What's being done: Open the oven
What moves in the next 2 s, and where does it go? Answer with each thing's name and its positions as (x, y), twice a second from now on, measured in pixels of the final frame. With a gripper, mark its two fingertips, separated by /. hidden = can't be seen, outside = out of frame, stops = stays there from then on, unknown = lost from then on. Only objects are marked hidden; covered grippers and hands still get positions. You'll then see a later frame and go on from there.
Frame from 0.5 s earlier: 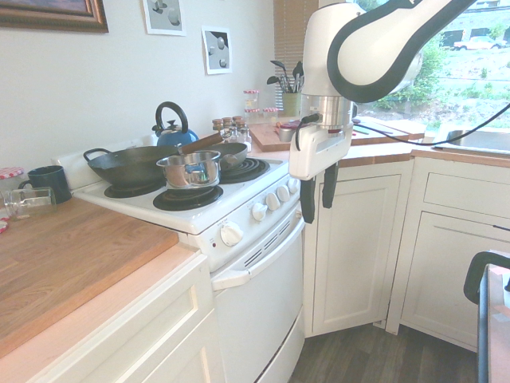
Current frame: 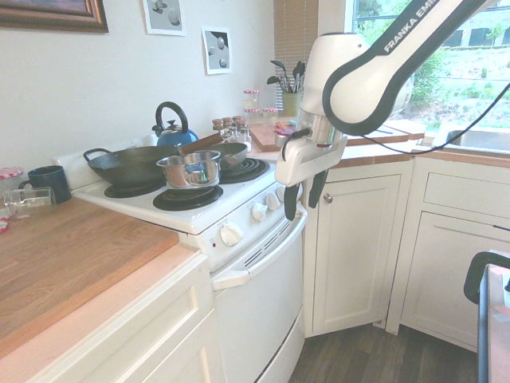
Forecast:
white oven door: (261, 295) (261, 295) (261, 295) (265, 297) (285, 307)
robot gripper: (290, 220)/(312, 207) (289, 236)/(309, 223) (270, 243)/(290, 232) (276, 254)/(293, 242) (322, 272)/(334, 257)

